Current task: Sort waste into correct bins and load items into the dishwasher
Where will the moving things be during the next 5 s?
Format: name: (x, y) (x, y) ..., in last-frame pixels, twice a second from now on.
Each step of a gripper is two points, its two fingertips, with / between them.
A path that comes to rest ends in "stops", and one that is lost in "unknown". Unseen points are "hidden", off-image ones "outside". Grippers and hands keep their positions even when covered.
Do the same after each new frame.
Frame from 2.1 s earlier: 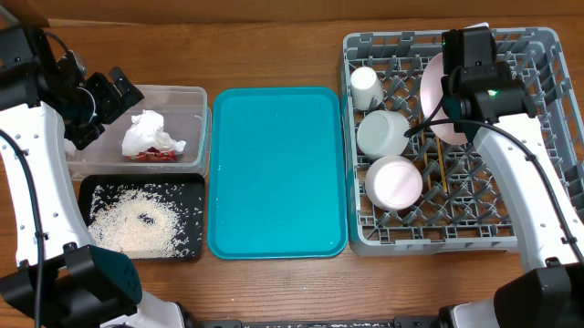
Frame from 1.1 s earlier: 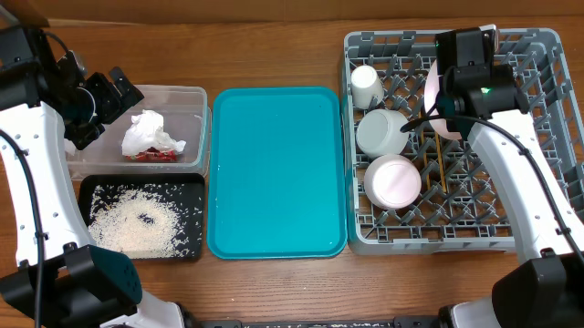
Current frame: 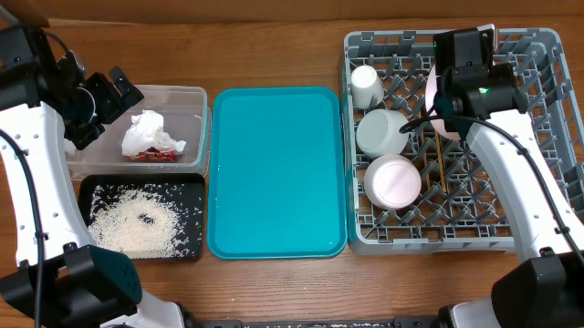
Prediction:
pink plate: (449, 95) (446, 94) (447, 94) (449, 94) (450, 97) (454, 97) (460, 94) (462, 97) (456, 107) (452, 110) (452, 110)
robot's right gripper: (498, 84)/(498, 84) (489, 90)/(492, 89) (500, 101)/(500, 100) (492, 113)/(492, 113) (485, 128)/(485, 128) (484, 129)/(484, 129) (489, 131)/(489, 131) (486, 130)/(486, 130) (474, 132)/(488, 143) (468, 96)/(497, 108) (396, 76)/(445, 79)

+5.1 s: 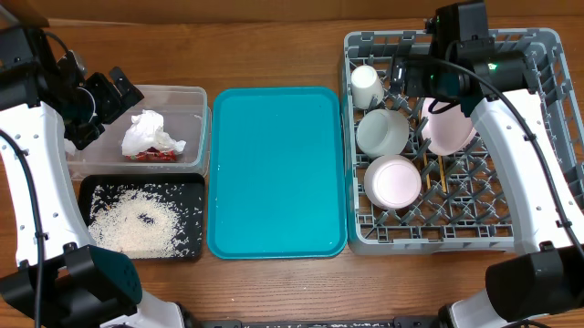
robot's right gripper: (393, 77)/(442, 79) (391, 78)/(439, 79) (391, 78)/(439, 79) (446, 68)/(512, 68) (557, 217)/outside (508, 215)/(579, 202) (442, 179)/(494, 169) (418, 182)/(464, 178) (414, 186)/(458, 183) stops

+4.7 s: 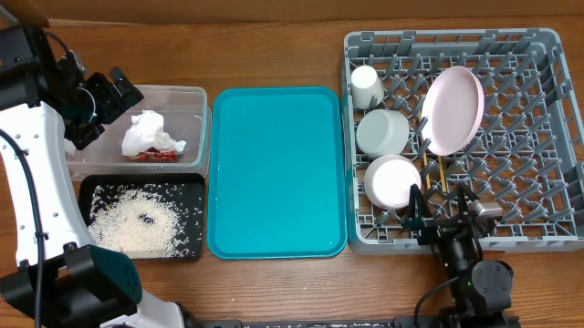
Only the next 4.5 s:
robot's left gripper: (106, 127)/(142, 96) (100, 118)/(141, 87) (133, 124)/(187, 107) (155, 204)/(206, 197) (166, 179)/(214, 186) (149, 186)/(195, 182) (148, 197)/(195, 189) stops

